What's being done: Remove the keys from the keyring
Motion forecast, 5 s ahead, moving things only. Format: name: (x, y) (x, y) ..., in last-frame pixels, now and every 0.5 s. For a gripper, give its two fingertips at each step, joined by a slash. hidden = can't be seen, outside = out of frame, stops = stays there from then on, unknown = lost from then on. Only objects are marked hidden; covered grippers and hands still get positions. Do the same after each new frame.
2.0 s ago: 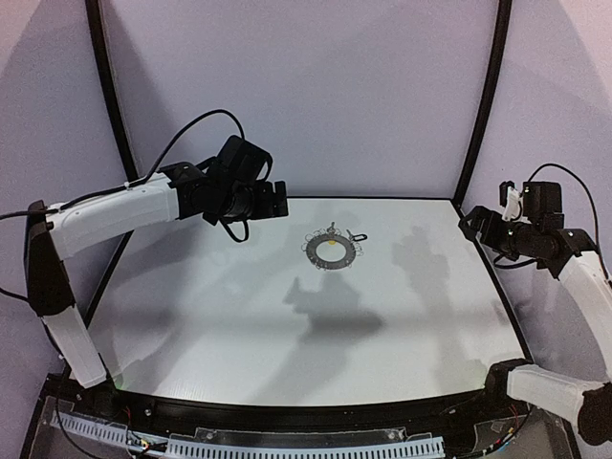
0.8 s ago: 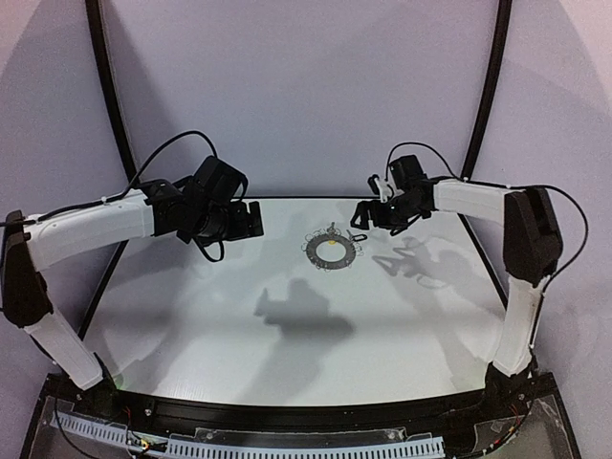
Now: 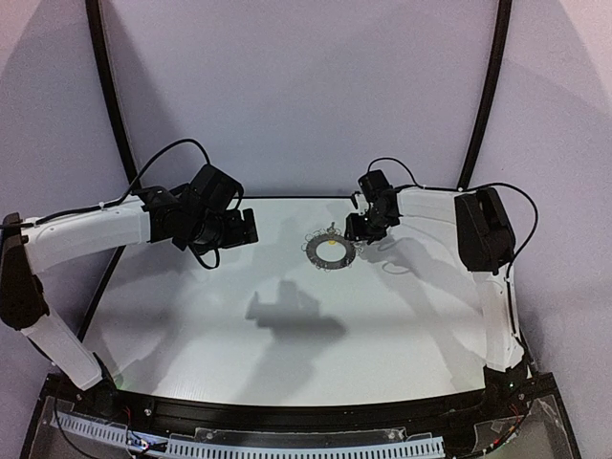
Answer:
metal ring plate with wire loops: (331, 251) (331, 251) (332, 252) (338, 258) (331, 264) (327, 304) (327, 307) (325, 305) (326, 300) (315, 294) (311, 296)
key with black tag: (357, 236) (357, 236) (357, 236) hidden (328, 240) (317, 273) (320, 277) (320, 280) (314, 285) (300, 281) (294, 276)
key with yellow tag: (332, 234) (332, 234) (332, 235) (333, 237) hidden (307, 327) (315, 331) (313, 330) (319, 328) (298, 330) (295, 328)
left gripper: (256, 227)/(253, 223) (256, 227)/(253, 223) (255, 226)/(253, 222) (255, 226)/(252, 222) (279, 241)/(278, 238) (305, 259)/(306, 253) (309, 282)/(315, 268) (320, 292)/(324, 277) (322, 284)/(324, 278) (309, 279)/(310, 273) (305, 273)/(306, 269)
right gripper: (345, 239)/(352, 234) (349, 240)/(353, 236) (350, 242)/(351, 239) (349, 238)/(351, 235) (332, 228)/(332, 226) (323, 267)/(323, 263) (326, 268)/(326, 264) (324, 267)/(324, 263) (322, 266)/(322, 260) (329, 273)/(324, 250) (320, 275)/(319, 247)

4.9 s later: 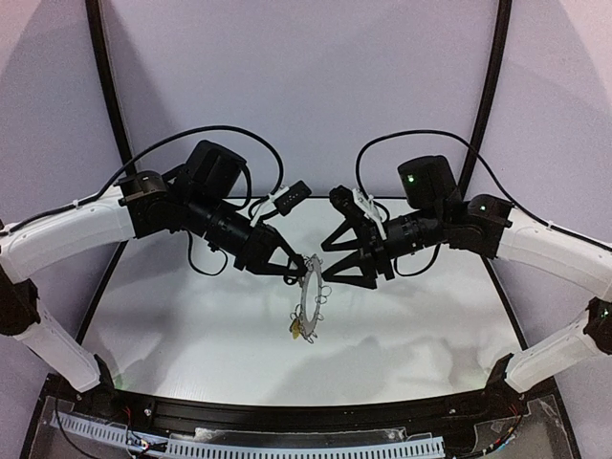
metal ring plate with wire loops: (312, 296) (309, 295) (303, 290) (303, 290) (306, 287) (327, 260) (316, 263) (316, 270) (319, 285) (326, 296) (318, 307)
key with black tag: (294, 276) (294, 276) (294, 276) (294, 275) (296, 275) (304, 273) (310, 270) (314, 277) (313, 277) (315, 279) (307, 292)
key with yellow tag: (295, 328) (297, 328) (296, 325) (288, 323) (287, 319) hidden (298, 308) (311, 316) (327, 316) (325, 334) (318, 349)
left gripper: (305, 273)/(306, 269) (306, 273)/(307, 269) (305, 273)/(306, 268) (305, 273)/(306, 268) (307, 273)/(308, 268) (307, 287)/(309, 282) (304, 285)/(307, 280) (306, 270)/(309, 264) (314, 269)/(317, 265) (316, 267)/(318, 263) (307, 280)/(309, 276)
right gripper: (322, 277)/(321, 247) (311, 267)/(312, 246) (304, 269)/(305, 261) (305, 268)/(305, 264) (308, 266)/(308, 262) (318, 264)/(318, 260) (325, 264)/(325, 260) (325, 264)/(325, 260) (322, 264)/(322, 260) (321, 264)/(321, 260) (318, 274)/(316, 260)

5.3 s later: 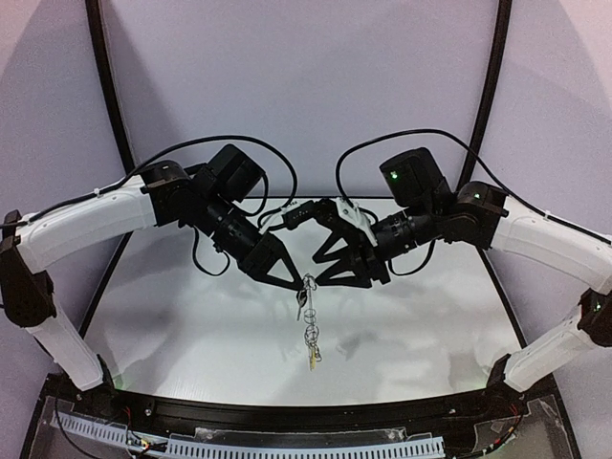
metal ring plate with wire loops: (311, 315) (307, 304) (310, 306) (317, 310) (319, 291) (328, 272) (351, 276) (348, 279) (341, 269) (334, 270) (332, 272)
key with black tag: (301, 302) (301, 301) (302, 299) (309, 298) (306, 294) (272, 253) hidden (216, 306) stops
key with yellow tag: (313, 357) (316, 347) (321, 348) (318, 350) (307, 331) (312, 308) (334, 309) (329, 308) (318, 300) (306, 301) (301, 302)
left gripper: (301, 289)/(303, 285) (301, 289)/(303, 285) (302, 289)/(304, 285) (308, 287)/(310, 283) (307, 281)/(309, 278) (264, 246)/(265, 242) (229, 258)/(228, 254) (261, 272)/(259, 267) (308, 296)/(311, 289) (314, 302)/(316, 297) (309, 302)/(311, 298)
right gripper: (316, 282)/(313, 259) (310, 283)/(307, 269) (307, 281)/(306, 277) (314, 277)/(313, 273) (317, 253)/(317, 249) (332, 248)/(332, 244) (349, 243)/(350, 240) (352, 246)/(353, 243) (342, 240)/(343, 236) (334, 241)/(335, 237) (330, 242)/(331, 238)

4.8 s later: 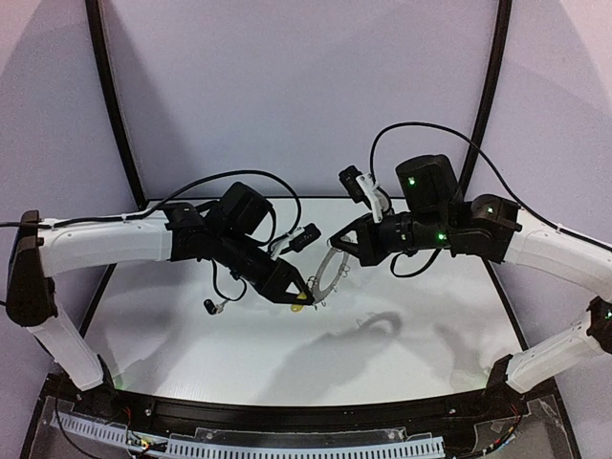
metal ring plate with wire loops: (331, 273) (334, 272) (290, 300) (284, 315) (312, 323) (299, 323) (296, 332) (298, 324) (307, 319) (321, 317) (325, 301)
left gripper: (312, 303)/(314, 299) (305, 301)/(307, 297) (299, 289)/(301, 284) (297, 295)/(299, 291) (297, 304)/(299, 299) stops
right gripper: (330, 243)/(331, 239) (331, 241)/(332, 238) (325, 260)/(335, 245) (324, 287)/(330, 264) (320, 307)/(317, 284) (308, 308)/(305, 294) (307, 307)/(305, 296) (306, 307)/(306, 300) (308, 306)/(308, 302) (313, 305)/(313, 301) (309, 293)/(309, 289)

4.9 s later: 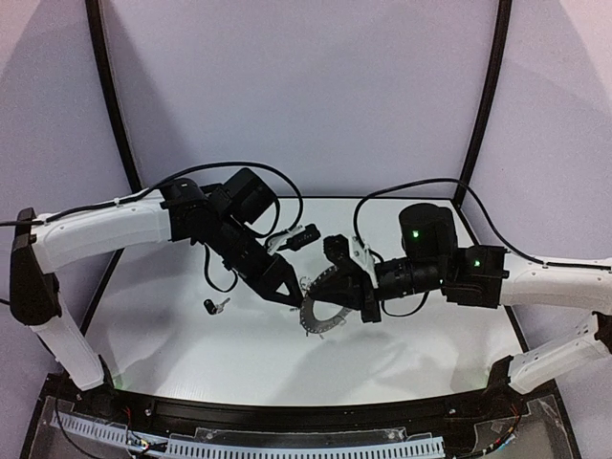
metal ring plate with wire loops: (328, 299) (315, 308) (298, 346) (303, 343) (311, 333) (313, 330) (300, 317) (293, 315) (291, 319) (292, 314) (287, 311)
key with yellow tag: (301, 299) (307, 275) (311, 308) (307, 309) (306, 302) (302, 294) (284, 285) (276, 283) stops
left gripper: (301, 305)/(303, 300) (275, 292)/(278, 286) (284, 296)/(283, 274) (296, 306)/(300, 287) (297, 316)/(301, 296) (300, 310)/(305, 295) (288, 293)/(291, 285) (282, 288)/(284, 283) (281, 292)/(283, 288) (280, 289)/(282, 285) (279, 288)/(281, 284)
right gripper: (309, 296)/(309, 293) (312, 282)/(312, 278) (321, 308)/(321, 304) (318, 306)/(318, 302) (314, 302)/(314, 298) (308, 295)/(308, 291) (309, 294)/(309, 280) (302, 291)/(302, 273) (290, 288)/(290, 270) (283, 289)/(284, 272) (281, 288)/(282, 274)

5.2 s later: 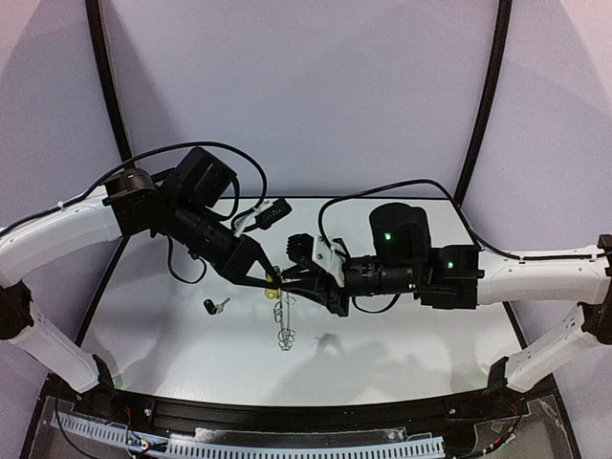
metal ring plate with wire loops: (284, 310) (273, 308) (265, 305) (269, 305) (273, 306) (275, 301) (276, 298) (276, 306) (287, 296) (293, 284) (291, 281)
right gripper: (280, 287)/(281, 274) (281, 284)/(282, 274) (284, 282)/(285, 274) (286, 291)/(289, 272) (282, 291)/(284, 274) (281, 285)/(283, 274) (282, 280)/(283, 274) (287, 277)/(288, 273) (293, 280)/(294, 276) (292, 279)/(293, 275) (289, 274)/(290, 270)

